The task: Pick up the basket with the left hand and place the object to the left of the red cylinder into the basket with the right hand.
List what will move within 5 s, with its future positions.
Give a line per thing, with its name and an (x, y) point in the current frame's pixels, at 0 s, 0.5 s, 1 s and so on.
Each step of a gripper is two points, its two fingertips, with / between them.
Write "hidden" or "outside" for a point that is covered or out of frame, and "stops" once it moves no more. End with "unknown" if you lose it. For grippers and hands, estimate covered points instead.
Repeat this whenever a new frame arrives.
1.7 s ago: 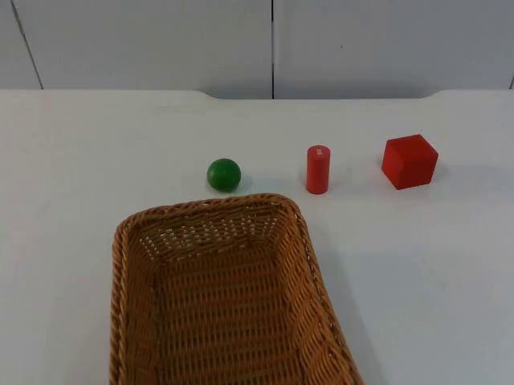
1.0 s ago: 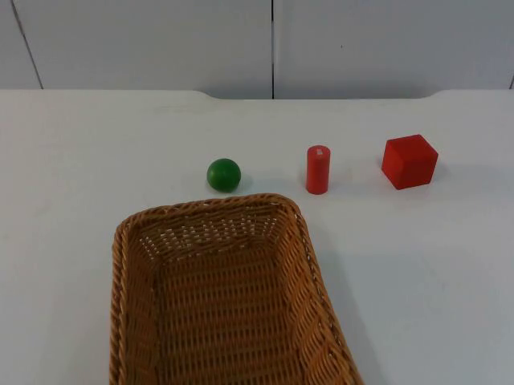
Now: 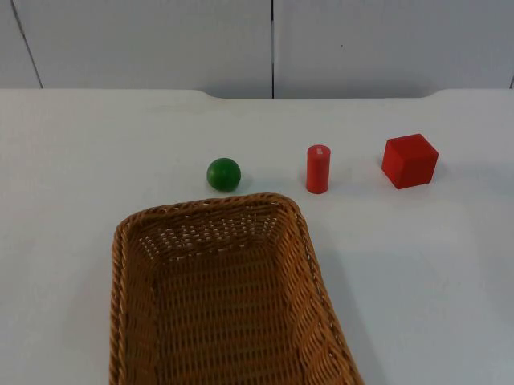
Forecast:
brown wicker basket: (225, 314) (225, 314) (225, 314) (225, 314) (225, 314) (244, 319) (182, 316) (120, 312) (71, 310) stops
left gripper: outside outside (101, 242)/(0, 261) (178, 295)/(75, 309) (201, 329)/(106, 340) (164, 332)/(143, 330) outside outside outside outside outside
right gripper: outside outside outside outside outside outside outside outside outside (223, 75)/(312, 54) (209, 120)/(286, 95)

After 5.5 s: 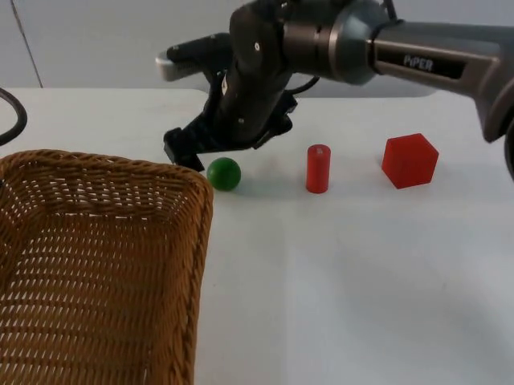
green ball: (224, 175) (224, 174) (232, 95) (271, 1) (213, 42) (155, 83) (123, 137) (129, 210) (137, 257) (145, 262) (145, 262)
right gripper: (191, 176)/(254, 147) (208, 182)/(238, 166) (212, 107)/(246, 89) (247, 12)/(288, 0) (185, 57)/(231, 36) (124, 101)/(175, 72) (91, 157)/(144, 123) (100, 229)/(150, 195) (89, 213)/(161, 172) (45, 64)/(178, 6) outside

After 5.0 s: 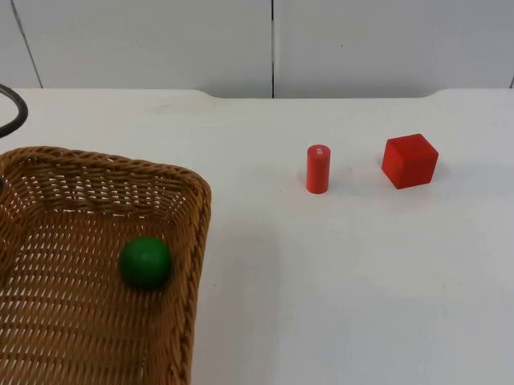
brown wicker basket: (67, 305) (67, 305) (75, 301) (88, 294) (140, 268) (170, 264) stops
green ball: (145, 262) (145, 262) (151, 258) (160, 250) (207, 224) (233, 221) stops
left gripper: outside outside outside (11, 274)/(0, 273) (85, 242)/(67, 239) (129, 234)/(98, 238) (127, 193)/(57, 208) outside outside outside outside

